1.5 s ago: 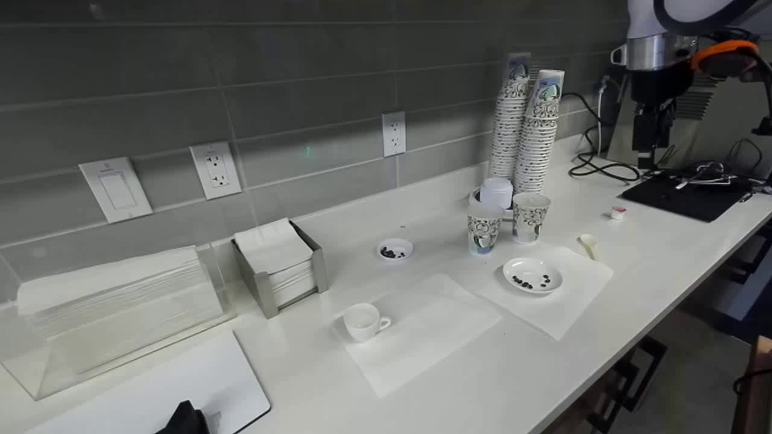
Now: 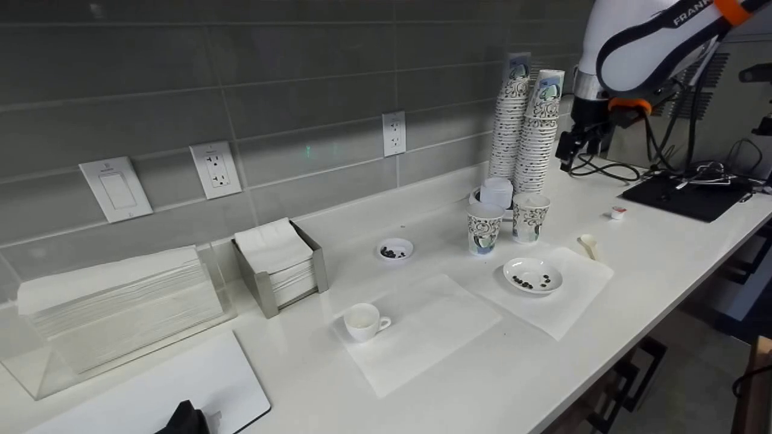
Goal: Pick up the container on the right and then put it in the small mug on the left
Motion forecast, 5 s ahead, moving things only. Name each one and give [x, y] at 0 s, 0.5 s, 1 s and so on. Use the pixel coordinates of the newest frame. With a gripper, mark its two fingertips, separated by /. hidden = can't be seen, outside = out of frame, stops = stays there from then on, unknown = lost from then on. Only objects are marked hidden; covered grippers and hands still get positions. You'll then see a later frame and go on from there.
small white creamer cup with red lid: [618, 212] [618, 212] [618, 212] [618, 212] [618, 212] [618, 212] [618, 212] [618, 212] [620, 212] [627, 209] [653, 210]
gripper: [591, 153]/[567, 169] [621, 148]/[592, 168] [631, 175]/[602, 195] [629, 178]/[601, 198] [642, 183]/[614, 205] [640, 194]/[614, 215] [628, 203]/[613, 214] [627, 205]/[620, 210] [626, 207]/[625, 207] [633, 202]/[633, 202] [660, 202]/[660, 202]

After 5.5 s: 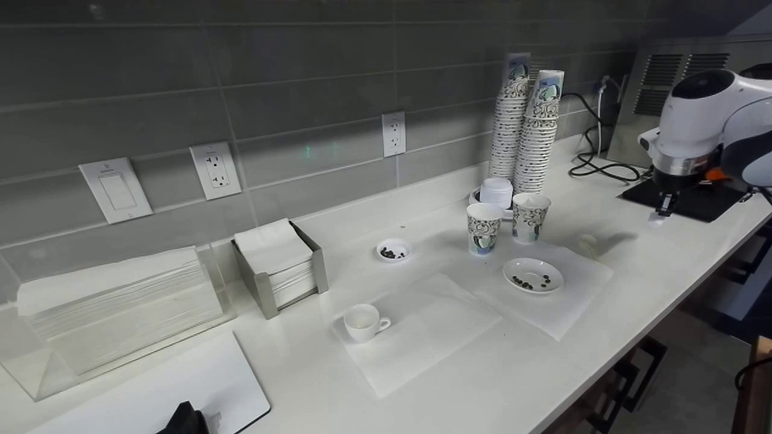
small white creamer cup with red lid: [656, 218] [632, 231] [627, 229] [636, 191] [632, 157] [606, 156] [578, 141] [576, 139] [568, 147] [495, 186] [433, 216]
gripper: [665, 213]/[665, 213] [643, 225]/[643, 226] [637, 227]/[637, 228] [642, 184]/[642, 185] [648, 145]/[647, 146] [620, 152]/[620, 153] [592, 136]/[592, 137] [589, 133]/[589, 133] [581, 141]/[581, 141] [509, 173]/[509, 174] [444, 205]/[444, 205]

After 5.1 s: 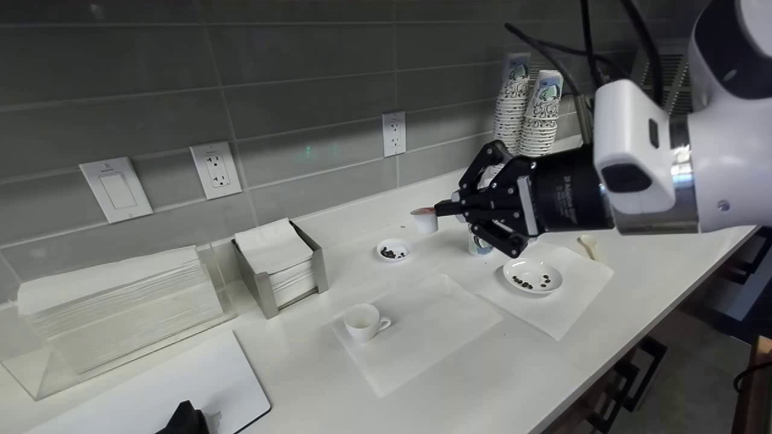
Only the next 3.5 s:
small white creamer cup with red lid: [425, 219] [395, 258] [370, 293] [360, 308] [363, 321] stops
gripper: [439, 210]/[439, 211] [406, 250]/[406, 251] [380, 287]/[380, 288] [365, 300]/[366, 301] [357, 301]/[361, 310] [346, 278]/[364, 312] [375, 244]/[407, 301] [459, 182]/[503, 241]

